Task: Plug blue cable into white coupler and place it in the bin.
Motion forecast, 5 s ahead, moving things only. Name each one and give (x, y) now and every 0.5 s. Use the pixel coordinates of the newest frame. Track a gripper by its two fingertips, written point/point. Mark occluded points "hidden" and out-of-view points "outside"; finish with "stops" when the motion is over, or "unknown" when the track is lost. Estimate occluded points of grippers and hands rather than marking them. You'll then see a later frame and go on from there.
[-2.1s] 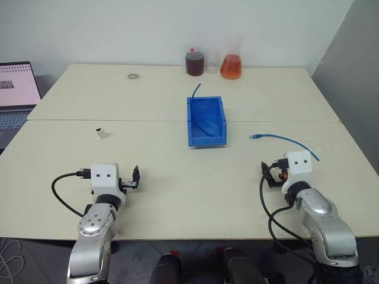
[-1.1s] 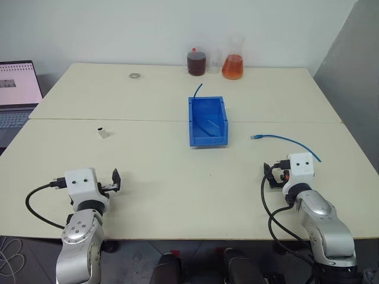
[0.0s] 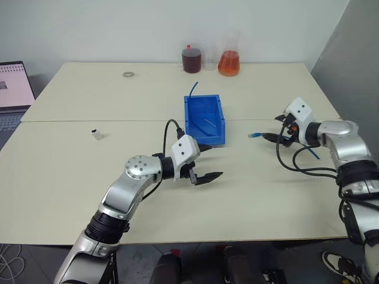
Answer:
blue ethernet cable: (287, 140) (287, 140) (287, 140) (285, 143) (279, 158) (250, 172) (201, 179) (198, 177) (201, 177) stops
left gripper: (223, 173)/(213, 147) (221, 177)/(207, 152) (216, 180)/(201, 157) (211, 176)/(195, 153) (193, 170)/(175, 151) (173, 189)/(151, 174) (160, 200)/(134, 191) (161, 200)/(134, 192) (158, 183)/(143, 164) (166, 192)/(163, 170) (166, 187)/(164, 177)
right gripper: (261, 135)/(274, 118) (261, 141)/(273, 126) (265, 141)/(276, 129) (268, 142)/(272, 138) (267, 152)/(270, 149) (237, 169)/(238, 166) (188, 179)/(189, 175) (188, 184)/(189, 167) (212, 182)/(215, 157) (223, 183)/(229, 158) (227, 183)/(234, 160)

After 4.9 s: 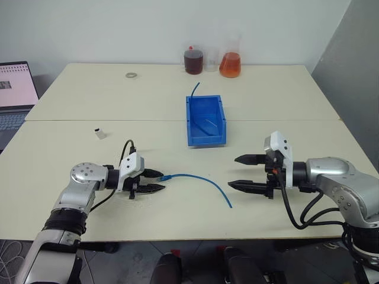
blue ethernet cable: (201, 177) (201, 181) (249, 80) (269, 98) (269, 109) (269, 110) (268, 110) (264, 107) (261, 102) stops
left gripper: (166, 187)/(164, 175) (166, 186)/(165, 183) (204, 112)/(202, 109) (216, 127)/(213, 123) (217, 138)/(215, 134) (217, 137)/(214, 133) (212, 141)/(209, 134) (183, 147)/(170, 140) (125, 149)/(95, 149) (121, 135)/(95, 137) (115, 132)/(95, 134)
right gripper: (227, 183)/(234, 160) (227, 183)/(233, 159) (210, 147)/(218, 128) (210, 135)/(215, 123) (209, 129)/(212, 121) (212, 128)/(213, 124) (211, 127)/(212, 124) (209, 123)/(211, 120) (207, 116)/(208, 113) stops

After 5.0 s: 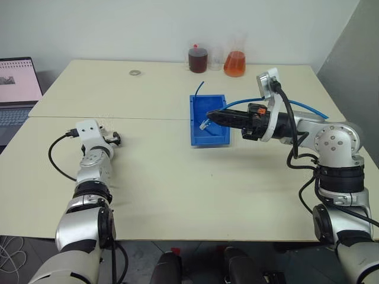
blue ethernet cable: (261, 100) (262, 100) (265, 100) (271, 100) (261, 115) (246, 138) (237, 148) (233, 149) (231, 147) (228, 146) (224, 146)
white coupler: (101, 134) hidden hidden (175, 163) (184, 170) (193, 178) (196, 182) stops
left gripper: (115, 132)/(95, 134) (110, 130)/(96, 133) (125, 139)/(116, 139) (171, 163)/(167, 156) (189, 176)/(186, 166) (196, 184)/(194, 174) (199, 187)/(197, 178) stops
right gripper: (206, 116)/(207, 113) (208, 116)/(209, 113) (211, 117)/(212, 114) (216, 117)/(217, 114) (210, 136)/(211, 132) (201, 164)/(202, 160) (196, 177)/(197, 172) (194, 179)/(194, 175) (194, 178)/(195, 174) (193, 178)/(193, 173) (190, 179)/(190, 173)

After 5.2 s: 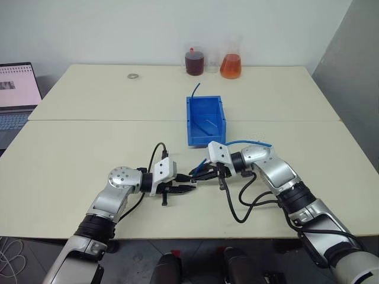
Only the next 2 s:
blue ethernet cable: (223, 146) (221, 149) (230, 130) (228, 106) (215, 96)
white coupler: (193, 183) (192, 183) (196, 166) (197, 143) (195, 127)
left gripper: (196, 188)/(194, 179) (195, 187)/(193, 178) (189, 181)/(182, 162) (187, 161)/(172, 140) (189, 139)/(167, 124)
right gripper: (189, 179)/(189, 173) (187, 180)/(187, 174) (194, 156)/(194, 152) (199, 126)/(201, 122) (200, 105)/(204, 101)

